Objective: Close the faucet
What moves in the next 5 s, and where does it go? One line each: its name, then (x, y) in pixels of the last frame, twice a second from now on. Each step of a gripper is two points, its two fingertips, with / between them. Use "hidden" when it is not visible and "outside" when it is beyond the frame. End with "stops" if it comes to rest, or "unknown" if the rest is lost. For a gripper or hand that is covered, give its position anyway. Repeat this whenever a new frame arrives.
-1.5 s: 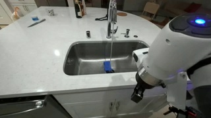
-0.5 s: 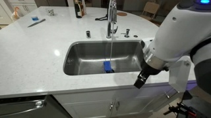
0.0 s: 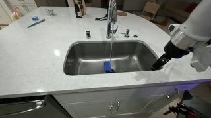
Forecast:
gripper: (161, 62)/(152, 70) (176, 49)/(167, 53) (171, 38)/(161, 41) (161, 34)/(152, 37) (158, 31)/(149, 33) (160, 31)/(150, 33) (153, 25)/(143, 27) (140, 27)/(130, 29) (135, 26)/(126, 28) (136, 27)/(127, 29) (134, 26)/(126, 27)

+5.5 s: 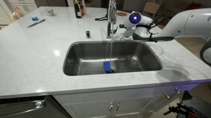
gripper: (128, 26)/(122, 27) (124, 25)/(123, 26) (121, 26)/(121, 26) (118, 26)/(118, 26) (117, 26)/(117, 26) (116, 25)/(116, 25) (116, 25)/(116, 25) (119, 24)/(116, 25) (127, 21)/(118, 23) (136, 18)/(126, 21) (142, 14)/(131, 19)

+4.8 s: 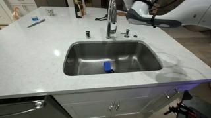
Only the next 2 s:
gripper: (141, 15)/(131, 20) (143, 14)/(132, 19) (150, 19)/(140, 23) (155, 20)/(146, 23) (154, 21)/(145, 24)

